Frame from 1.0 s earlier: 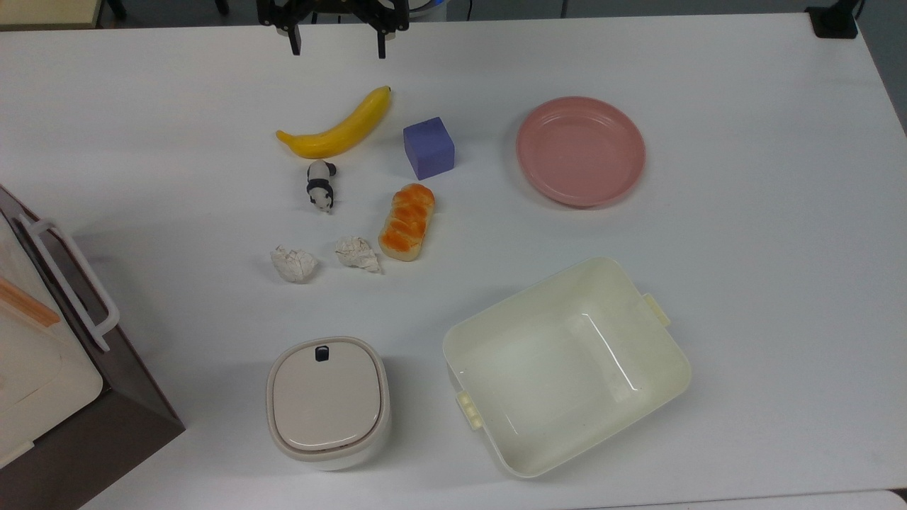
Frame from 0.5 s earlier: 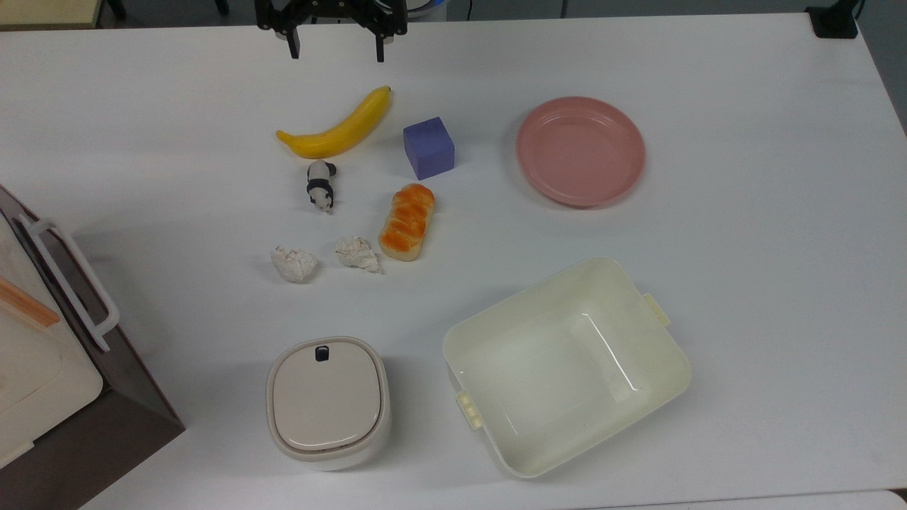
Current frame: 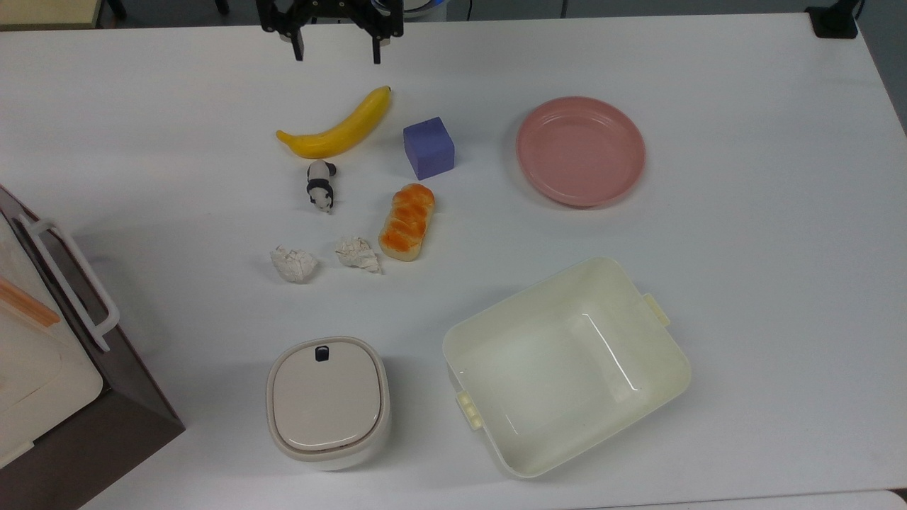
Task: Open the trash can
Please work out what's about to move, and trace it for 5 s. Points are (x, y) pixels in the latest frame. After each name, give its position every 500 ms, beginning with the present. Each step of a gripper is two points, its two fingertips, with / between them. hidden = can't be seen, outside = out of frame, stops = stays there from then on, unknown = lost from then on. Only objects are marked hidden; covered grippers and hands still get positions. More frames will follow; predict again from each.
gripper: (303, 57)/(374, 60) (336, 66)/(345, 66) (341, 78)/(342, 78) (332, 168)/(333, 168) (307, 277)/(308, 277) (303, 338)/(304, 338) (315, 364)/(316, 364) (320, 366)/(321, 366) (320, 367)/(321, 367) (316, 333)/(317, 333) (327, 221)/(328, 221)

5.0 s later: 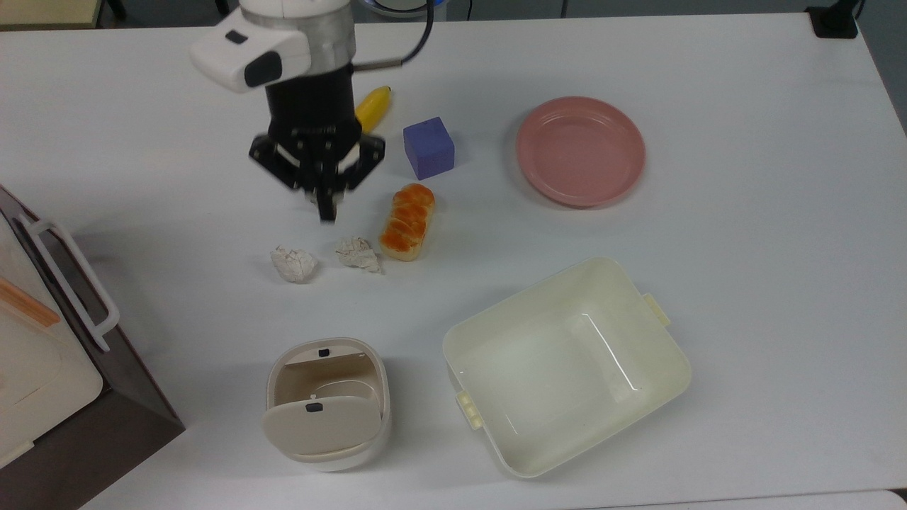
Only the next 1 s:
gripper: (327, 217)/(328, 217) (338, 103)/(339, 103) (313, 65)/(356, 67)

